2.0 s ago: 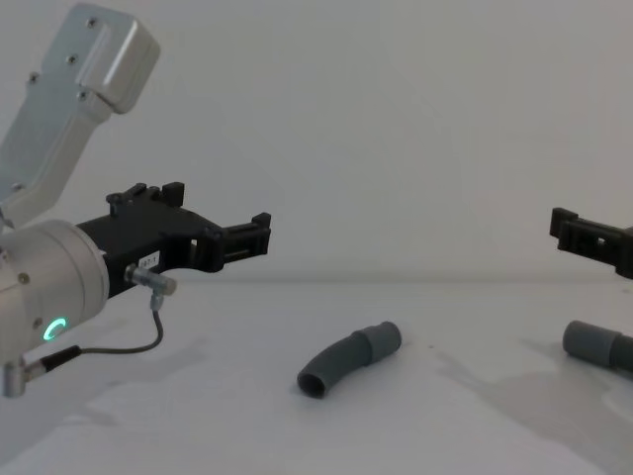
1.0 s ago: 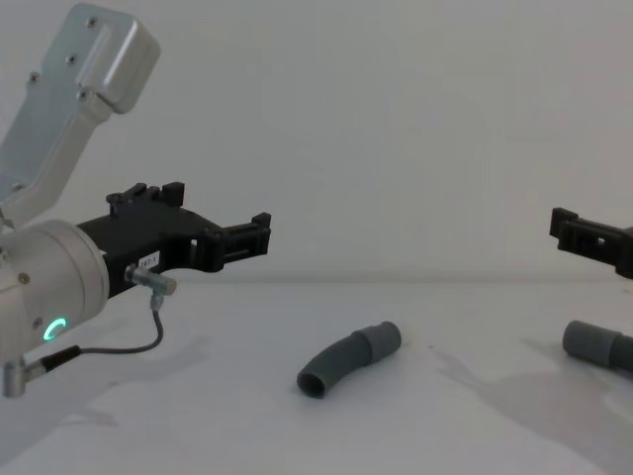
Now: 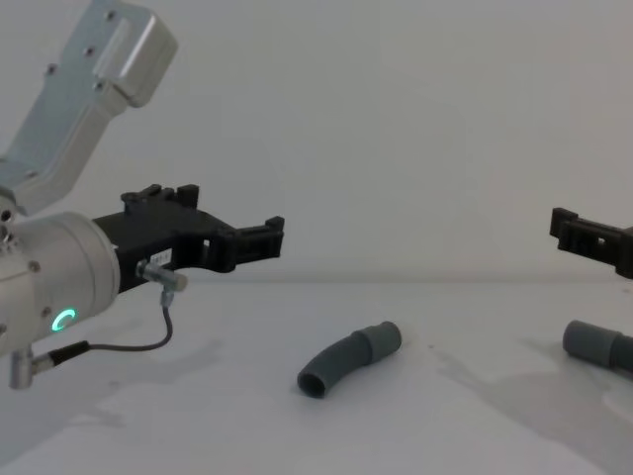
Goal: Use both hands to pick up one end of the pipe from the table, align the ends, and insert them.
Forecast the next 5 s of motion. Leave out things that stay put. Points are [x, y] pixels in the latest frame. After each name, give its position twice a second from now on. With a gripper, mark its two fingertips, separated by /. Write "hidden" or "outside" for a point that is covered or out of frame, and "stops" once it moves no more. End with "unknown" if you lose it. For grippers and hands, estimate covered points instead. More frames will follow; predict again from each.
gray hose with white connector: [352, 354] [352, 354] [352, 354] [352, 354] [352, 354] [352, 354] [352, 354] [352, 354] [350, 354] [344, 349] [341, 346]
left gripper: [277, 237]/[189, 199] [329, 264]/[249, 223] [360, 305]/[288, 264] [368, 319]/[299, 279] [372, 327]/[304, 286] [380, 334]/[313, 299] [386, 344]/[319, 310] [388, 352]/[324, 317] [385, 355]/[331, 323] [376, 350]/[343, 329] [371, 347]/[348, 331]

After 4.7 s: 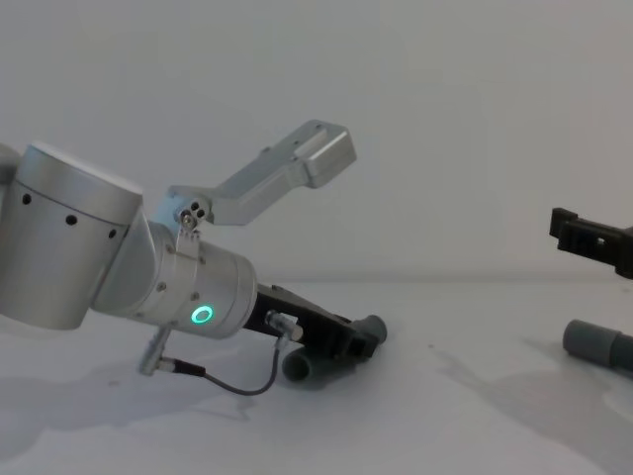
right gripper: [557, 223]/[631, 210] [560, 240]/[631, 227] [577, 276]/[631, 265] [601, 316]/[631, 306] [609, 326]/[631, 315] [605, 348]/[631, 331] [605, 359]/[631, 338] [611, 361]/[629, 340] [621, 364]/[627, 341] stops

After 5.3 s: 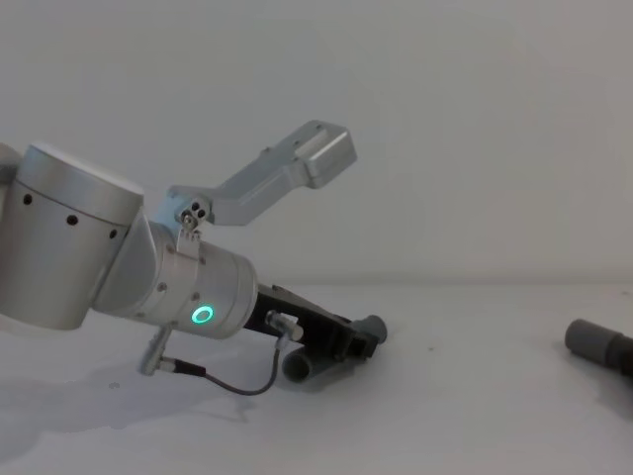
gray hose with white connector: [341, 346] [341, 346] [343, 344] [349, 338] [354, 321] [359, 295] [377, 279] [404, 275] [431, 274] [439, 274] [439, 280]
gray hose with open socket: [616, 351] [619, 342] [626, 294] [630, 220] [631, 210] [630, 233] [629, 263] [629, 281] [629, 296] [629, 305] [629, 308]
left gripper: [371, 347]/[348, 331] [371, 347]/[349, 330] [374, 345]/[351, 328] [380, 341]/[357, 321] [384, 327]/[366, 304] [388, 305]/[375, 278] [405, 292]/[396, 261] [431, 289]/[427, 254] [456, 289]/[455, 252] [463, 289]/[463, 252] [465, 298]/[464, 259]
right gripper: [624, 364]/[627, 341] [627, 354]/[630, 332] [631, 339]/[631, 317] outside outside outside outside outside outside outside outside

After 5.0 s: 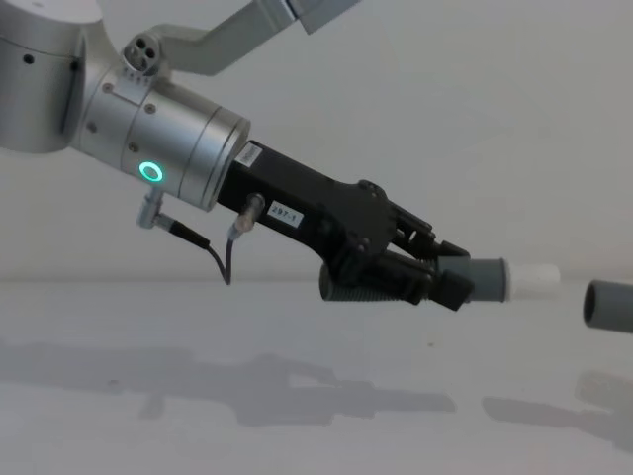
gray hose with white connector: [439, 280] [439, 289] [438, 293] [438, 294] [438, 294] [439, 294] [439, 294] [440, 293] [443, 292] [456, 291] [460, 292]
left gripper: [465, 298]/[464, 259] [464, 307]/[465, 270] [463, 311]/[464, 273] [463, 311]/[465, 274] [463, 312]/[465, 274] [464, 312]/[465, 274] [464, 312]/[465, 274] [464, 311]/[466, 274] [467, 310]/[469, 272] [484, 308]/[487, 270] [488, 309]/[492, 271]

